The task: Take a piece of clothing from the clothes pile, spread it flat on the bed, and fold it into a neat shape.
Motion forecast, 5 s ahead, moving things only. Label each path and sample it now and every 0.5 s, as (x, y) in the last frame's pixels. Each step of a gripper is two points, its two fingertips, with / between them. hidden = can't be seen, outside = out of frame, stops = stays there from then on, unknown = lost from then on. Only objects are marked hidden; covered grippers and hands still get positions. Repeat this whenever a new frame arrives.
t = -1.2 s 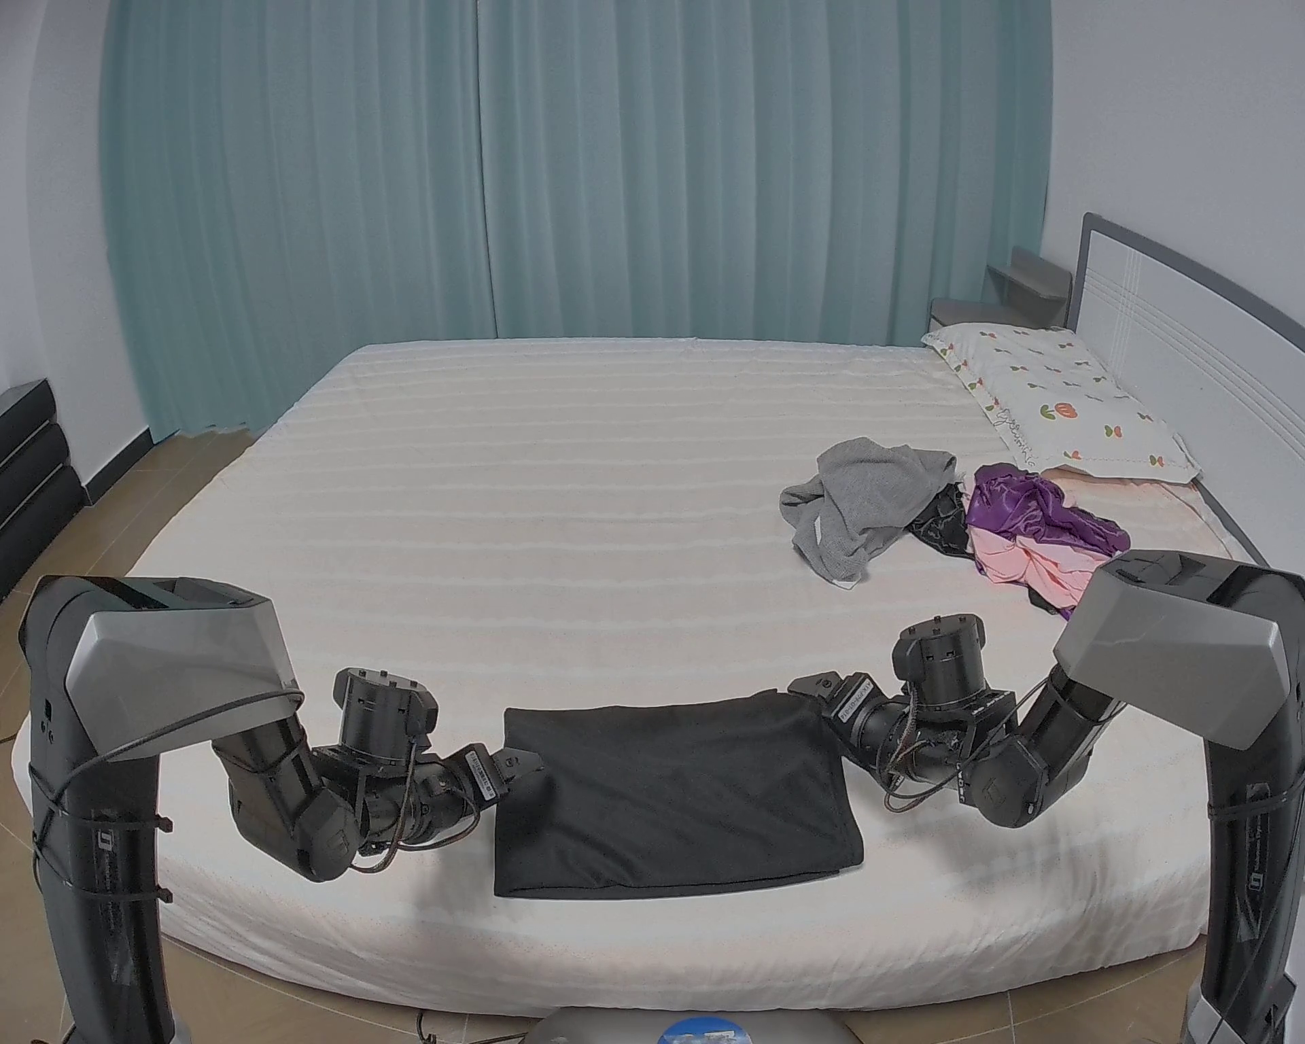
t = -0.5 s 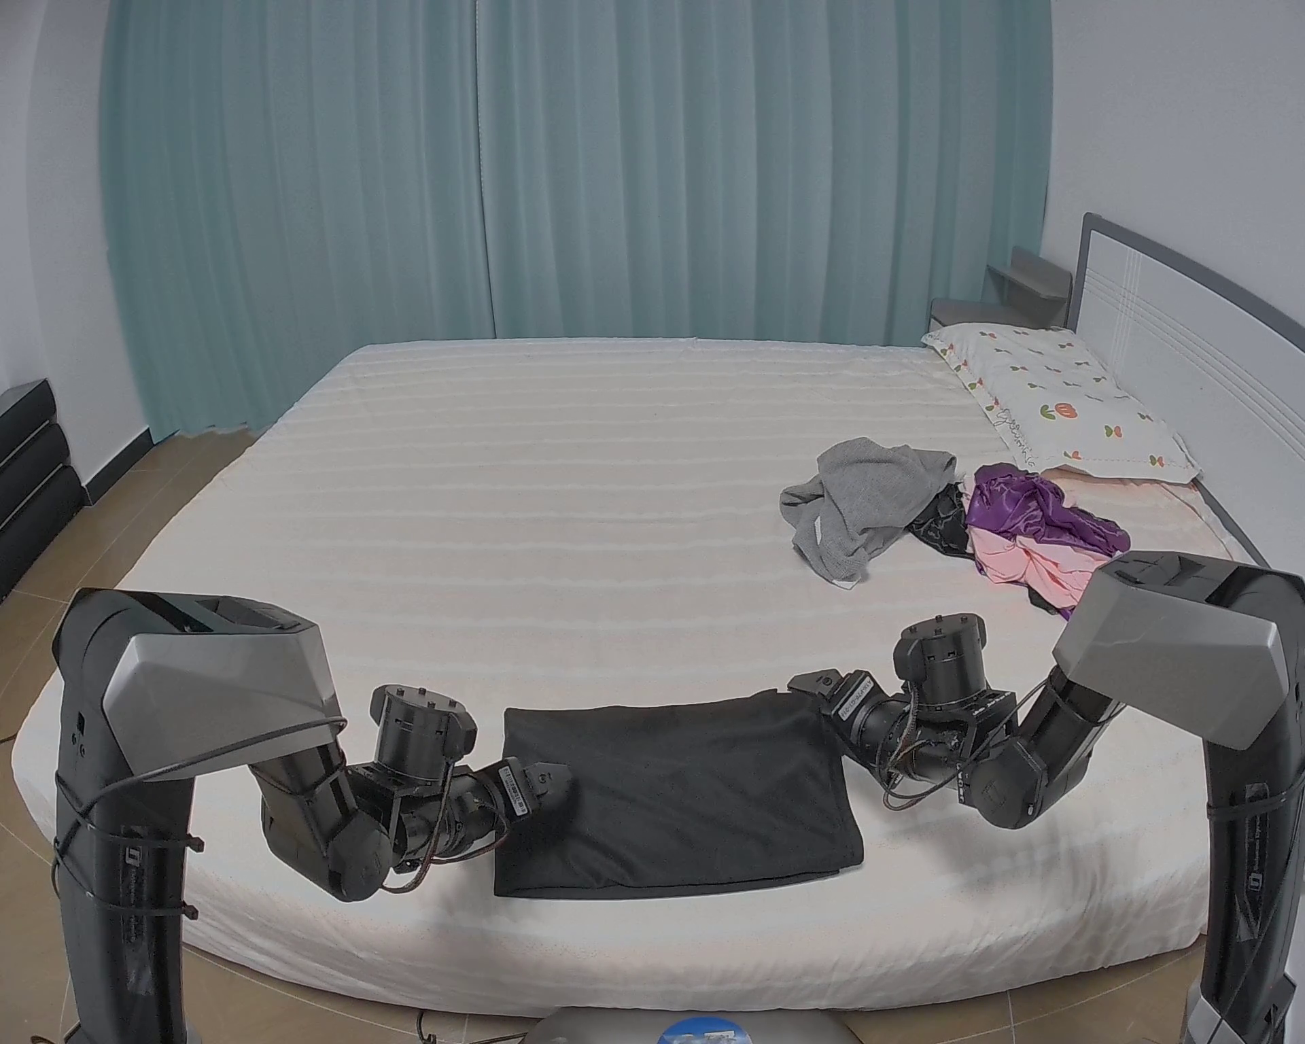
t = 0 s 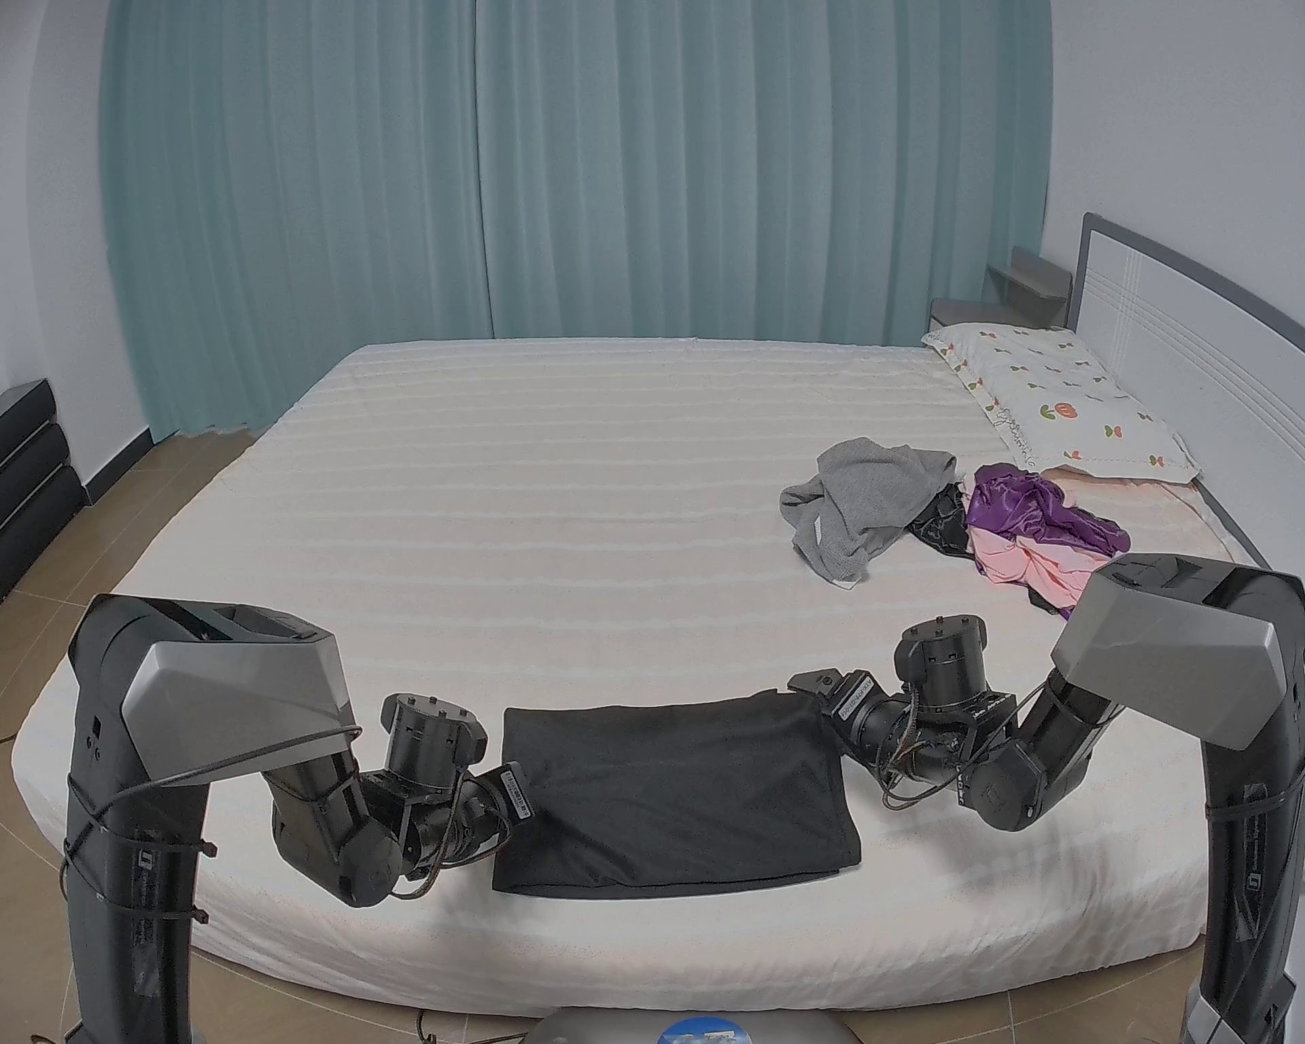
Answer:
robot's left gripper: (515, 794)/(520, 792) (518, 794)/(523, 791) (515, 788)/(520, 786) (511, 781)/(515, 778) (501, 783)/(506, 780) (497, 793)/(502, 790) (500, 801)/(505, 799) (479, 826)/(554, 788) (462, 798)/(535, 746) (407, 726)/(470, 660) (274, 620)/(339, 540)
robot's right gripper: (795, 685)/(847, 747) (795, 685)/(847, 747) (795, 685)/(847, 747) (795, 685)/(847, 747) (798, 683)/(849, 746) (799, 683)/(850, 746) (798, 684)/(850, 746) (801, 688)/(854, 749) (830, 684)/(892, 737) (909, 617)/(973, 675) (1063, 576)/(1123, 628)

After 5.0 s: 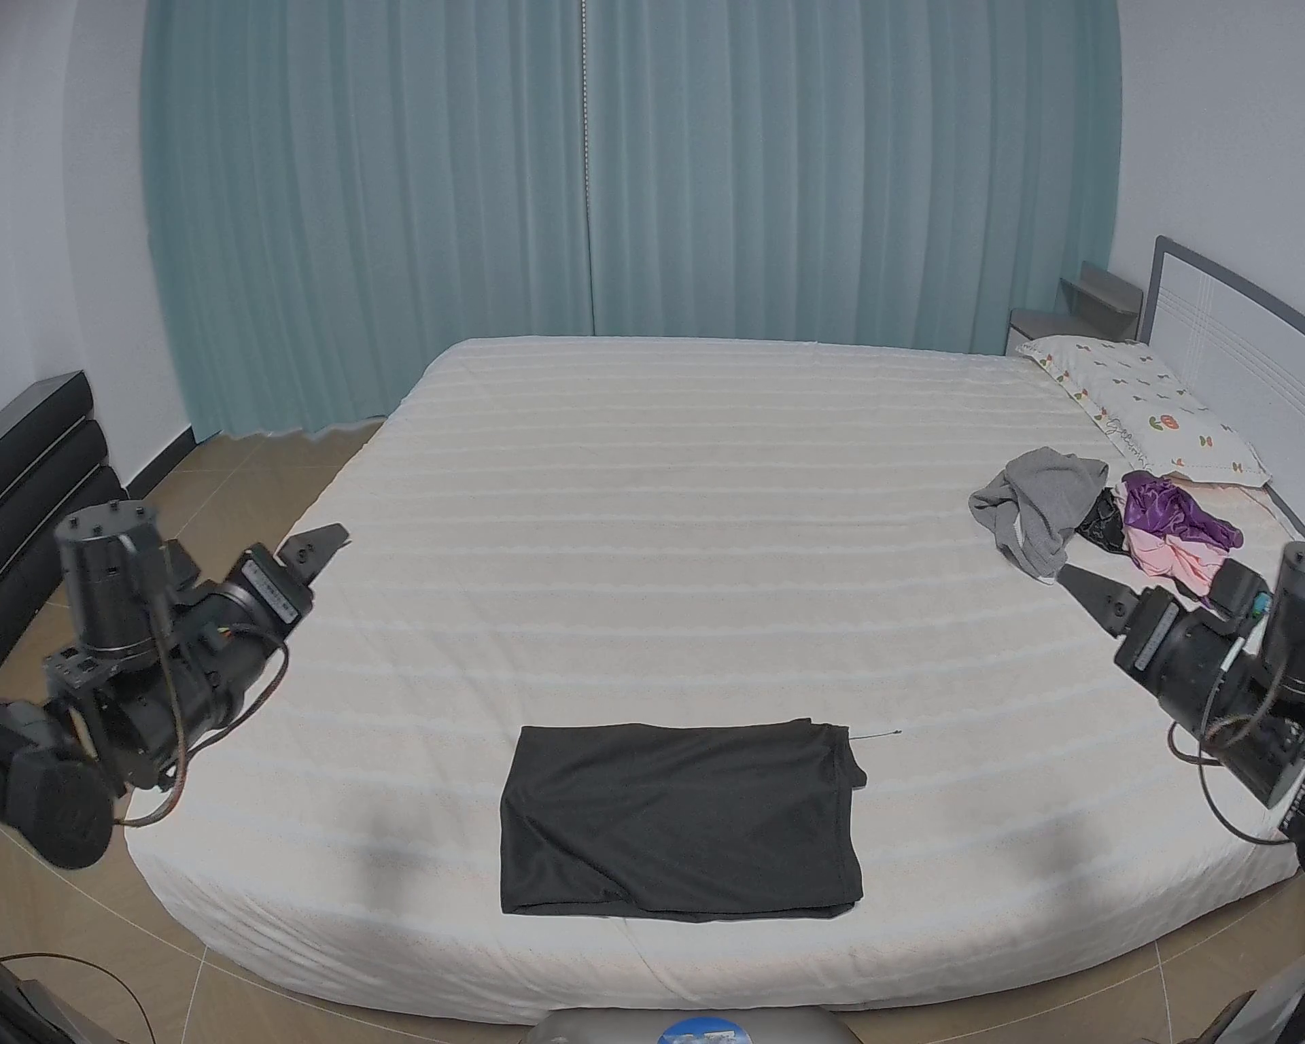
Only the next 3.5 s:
robot's left gripper: (274, 620)/(339, 540) (94, 626)/(162, 559) outside/(17, 679) outside (11, 838)/(84, 862) (53, 863)/(135, 903) (62, 870)/(147, 913) (60, 870)/(145, 911)
robot's right gripper: (1063, 576)/(1123, 628) (1190, 698)/(1245, 706) (1254, 802)/outside outside (1257, 847)/outside (1218, 885)/(1291, 836) stops

